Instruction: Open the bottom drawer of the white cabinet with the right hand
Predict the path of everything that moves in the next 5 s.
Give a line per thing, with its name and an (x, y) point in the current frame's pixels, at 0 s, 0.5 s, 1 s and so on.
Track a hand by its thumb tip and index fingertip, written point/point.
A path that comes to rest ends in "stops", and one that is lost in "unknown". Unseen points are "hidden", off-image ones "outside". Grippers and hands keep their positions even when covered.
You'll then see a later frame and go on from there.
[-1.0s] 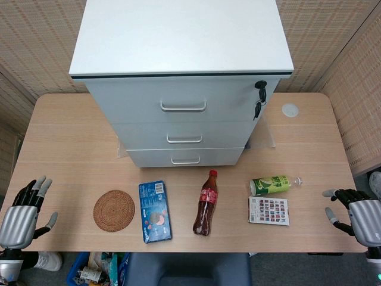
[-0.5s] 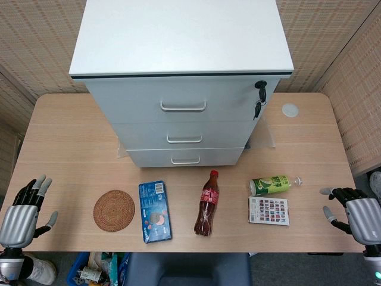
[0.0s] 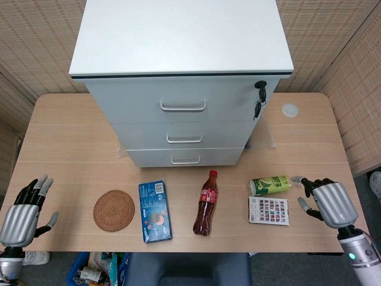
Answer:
white cabinet drawer with handle: (185, 157) (185, 157) (185, 157) (185, 157) (185, 157) (185, 157) (185, 163) (186, 169) (186, 174) stops
left robot hand: (57, 212)/(52, 179) (56, 213)/(51, 180) (54, 214)/(48, 181) (52, 214)/(46, 181) stops
right robot hand: (299, 199)/(292, 179) (256, 182)/(245, 168) (225, 182)/(211, 164) (215, 179)/(199, 161) (213, 178)/(196, 161) (211, 178)/(195, 161) (213, 186)/(195, 170) (213, 200)/(195, 185) (212, 211)/(193, 196) (211, 219)/(192, 203) (252, 209)/(236, 181)

